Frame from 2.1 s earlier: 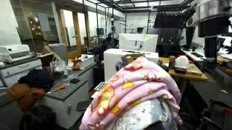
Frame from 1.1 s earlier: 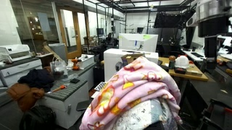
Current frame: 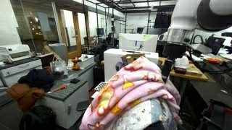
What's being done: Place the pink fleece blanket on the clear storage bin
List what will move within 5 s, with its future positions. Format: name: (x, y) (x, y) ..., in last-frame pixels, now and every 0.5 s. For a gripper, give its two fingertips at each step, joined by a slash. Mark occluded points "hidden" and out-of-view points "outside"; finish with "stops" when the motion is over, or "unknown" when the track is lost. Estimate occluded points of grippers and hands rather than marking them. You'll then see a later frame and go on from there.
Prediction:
pink fleece blanket: (131, 88) (127, 90) (125, 89) (126, 89) (127, 89) (127, 87) (128, 85) (129, 82) (130, 79) (130, 75) (132, 71)
gripper: (165, 77)/(163, 82) (150, 79)/(149, 86) (143, 80)/(143, 84) (141, 83)/(141, 83) (142, 82)/(142, 82) (140, 77)/(140, 77) (138, 65)/(138, 65) (136, 56)/(136, 56) (133, 45)/(133, 45) (133, 36)/(133, 36) (134, 22)/(134, 22)

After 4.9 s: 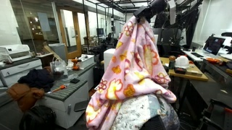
pink fleece blanket: (131, 72) (133, 70) (134, 68) (136, 69) (135, 68) (135, 69) (135, 70) (135, 70) (135, 69) (134, 67) (133, 66)
gripper: (133, 27)/(133, 27) (137, 11)/(137, 11) (141, 9)/(141, 9) (148, 24)/(148, 24) (150, 22)/(150, 22) (152, 22)/(152, 22) (151, 25)/(151, 25) (151, 25)/(151, 25) (151, 26)/(151, 26) (149, 23)/(149, 23) (148, 19)/(148, 19)

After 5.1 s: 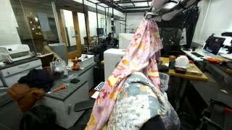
pink fleece blanket: (133, 65) (134, 63) (135, 61) (134, 64) (131, 65) (129, 67) (127, 71) stops
gripper: (149, 18)/(149, 18) (156, 7)/(156, 7) (161, 5)/(161, 5) (160, 14)/(160, 14) (147, 16)/(147, 16) (139, 21)/(139, 21) (139, 35)/(139, 35) (141, 48)/(141, 48) (145, 51)/(145, 51) (148, 42)/(144, 42) (145, 33)/(137, 32)

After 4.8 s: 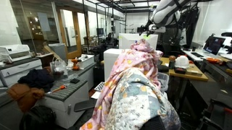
gripper: (147, 36)/(140, 35) (141, 31)/(133, 29) (137, 32)/(129, 30) (140, 37)/(132, 36) (140, 38)/(133, 36) (141, 38)/(133, 37) (137, 43)/(129, 41) (123, 46)/(115, 46) (116, 56)/(110, 57) (115, 57)/(112, 60) (116, 61)/(114, 64)

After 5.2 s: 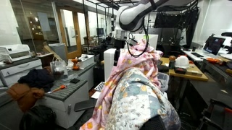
pink fleece blanket: (127, 72) (127, 72) (127, 72) (127, 72) (127, 72) (127, 72) (127, 72) (127, 72) (127, 72) (126, 72) (123, 73)
gripper: (116, 62)/(115, 66) (115, 66)/(114, 70) (114, 70)/(115, 74) (114, 70)/(116, 74) (113, 71)/(116, 75) (114, 70)/(118, 75) (115, 72)/(120, 77) (115, 76)/(119, 80) (115, 77)/(116, 78) (113, 73)/(113, 74) (111, 62)/(111, 62)

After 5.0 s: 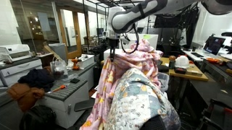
pink fleece blanket: (123, 73) (121, 72) (122, 70) (127, 68) (131, 66) (137, 64) (143, 63) (149, 63) (153, 63) (153, 61) (151, 61)
office chair with patchwork quilt: (136, 105) (136, 105) (136, 105) (136, 105) (136, 105) (136, 105) (137, 106) (138, 107) (140, 108) (141, 109) (142, 109)
gripper: (111, 62)/(111, 62) (115, 49)/(114, 50) (122, 40)/(122, 40) (136, 35)/(135, 35) (151, 34)/(150, 34) (161, 35)/(160, 35) (171, 36)/(170, 36) (180, 36)/(180, 36) (185, 35)/(185, 35) (172, 34)/(171, 35) (160, 28)/(159, 29)

